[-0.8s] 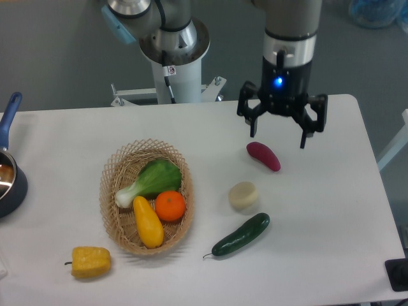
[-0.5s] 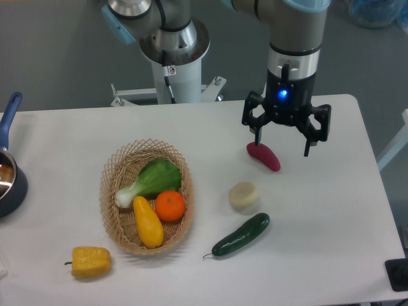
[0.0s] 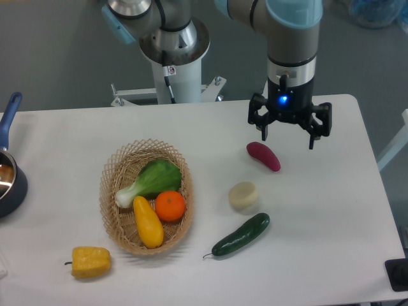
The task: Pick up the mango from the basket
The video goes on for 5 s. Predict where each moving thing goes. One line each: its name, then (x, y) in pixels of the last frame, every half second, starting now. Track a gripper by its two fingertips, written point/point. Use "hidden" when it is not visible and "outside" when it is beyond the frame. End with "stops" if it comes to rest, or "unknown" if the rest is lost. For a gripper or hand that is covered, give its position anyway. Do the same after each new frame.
yellow mango: (148, 222) (148, 222) (148, 222) (148, 222) (148, 222) (148, 222) (148, 222) (148, 222) (154, 221) (164, 218) (222, 210)
gripper: (311, 145)/(268, 138) (289, 145)/(247, 139) (241, 160)/(202, 160) (194, 185)/(155, 185) (171, 206)/(133, 208) (162, 219)/(125, 220) (164, 220)/(128, 222) (165, 223)/(132, 225) (156, 226)/(141, 227) (155, 220)/(140, 218) (238, 214)/(223, 211)

